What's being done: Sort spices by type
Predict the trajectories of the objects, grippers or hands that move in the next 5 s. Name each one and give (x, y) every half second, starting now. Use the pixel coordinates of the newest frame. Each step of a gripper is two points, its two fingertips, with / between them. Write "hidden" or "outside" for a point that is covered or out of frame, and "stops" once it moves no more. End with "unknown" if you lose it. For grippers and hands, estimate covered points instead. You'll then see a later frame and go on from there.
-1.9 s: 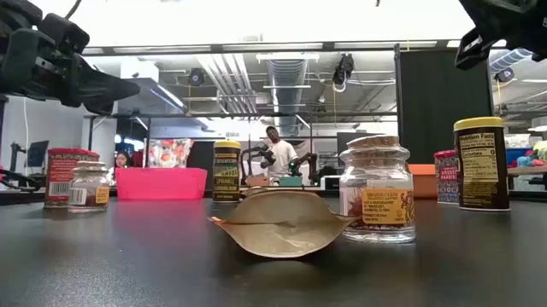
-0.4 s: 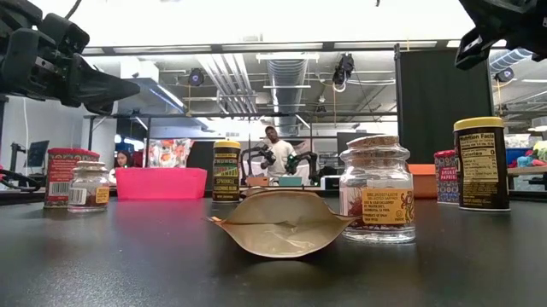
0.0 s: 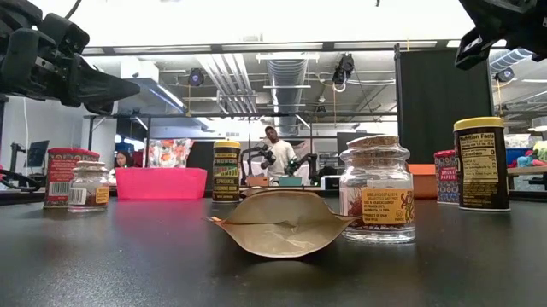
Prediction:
left gripper: (139, 90)/(138, 86) (139, 90)/(138, 86) (139, 90)/(138, 86) (140, 76)/(139, 71) (142, 61)/(140, 56) (148, 57)/(147, 53) (155, 53)/(154, 47) (162, 48)/(162, 42) (169, 43)/(168, 38) (175, 39)/(175, 33) (182, 34)/(181, 29)
right gripper: outside outside outside outside (438, 14)/(442, 9) (438, 12)/(442, 7) (433, 14)/(436, 8) (427, 15)/(430, 10) (439, 36)/(442, 31) (450, 56)/(454, 52) (462, 76)/(466, 73)

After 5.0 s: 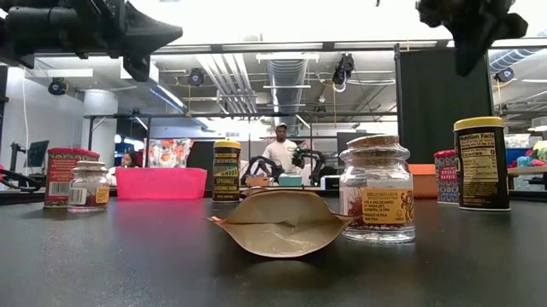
red smoked paprika tin: (454, 177) (454, 177) (454, 177) (452, 174) (443, 159) (434, 144) (404, 120) (386, 104) (413, 57) hidden hidden
left gripper: (182, 34)/(181, 29) (181, 37)/(180, 32) (182, 40)/(181, 35) (183, 46)/(182, 41) (183, 48)/(182, 43) (183, 51)/(182, 46) stops
right gripper: (462, 76)/(466, 73) (458, 97)/(474, 98) (441, 130)/(470, 132) (438, 148)/(468, 149) (426, 141)/(453, 139) (414, 134)/(438, 128) (385, 114)/(407, 107) (373, 97)/(389, 89) (409, 44)/(390, 47) outside outside

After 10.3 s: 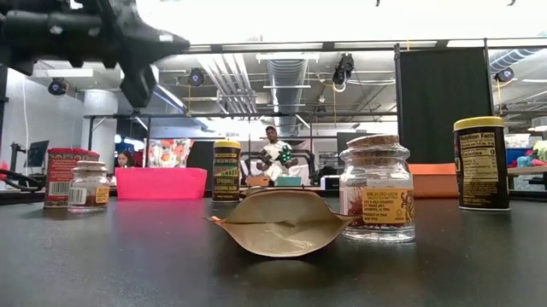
left gripper: (189, 46)/(188, 42) (208, 13)/(208, 9) (115, 87)/(120, 84) (73, 92)/(79, 90) (75, 133)/(91, 134) (79, 155)/(99, 155) (83, 164)/(105, 161) (84, 170)/(107, 166) (83, 180)/(109, 173) (83, 190)/(107, 180) (93, 180)/(114, 171)
right gripper: outside (384, 16)/(381, 10) (388, 42)/(385, 36) (385, 55)/(381, 49) (386, 59)/(383, 53) (388, 64)/(384, 58) stops

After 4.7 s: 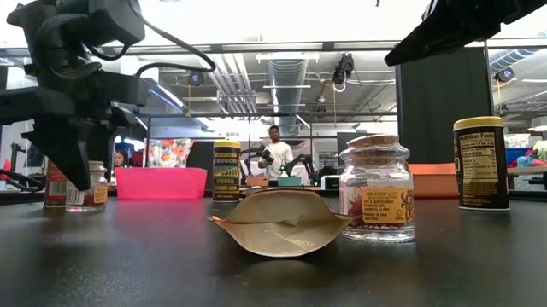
glass saffron jar with cork lid: (87, 187) (101, 172) (109, 96) hidden hidden hidden hidden hidden hidden hidden hidden
left gripper: (84, 190)/(106, 180) (100, 173)/(119, 165) (101, 84)/(131, 87) outside outside outside outside outside outside outside outside

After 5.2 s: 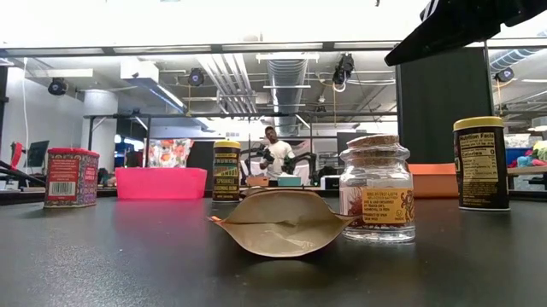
left gripper: outside outside (6, 49)/(10, 44) (45, 47)/(49, 42) (84, 62)/(89, 56) (111, 71)/(116, 65) (131, 66)/(136, 62) (161, 76)/(166, 72) (198, 99)/(203, 95) (235, 122)/(239, 119) (237, 142)/(241, 138)
right gripper: (388, 65)/(385, 59) (387, 64)/(384, 58) (366, 35)/(363, 29) (357, 32)/(355, 25) (360, 41)/(357, 34) (356, 51)/(353, 45) (349, 62)/(345, 55) (348, 68)/(344, 61) (351, 72)/(347, 66) (353, 76)/(350, 70) (353, 76)/(350, 70)

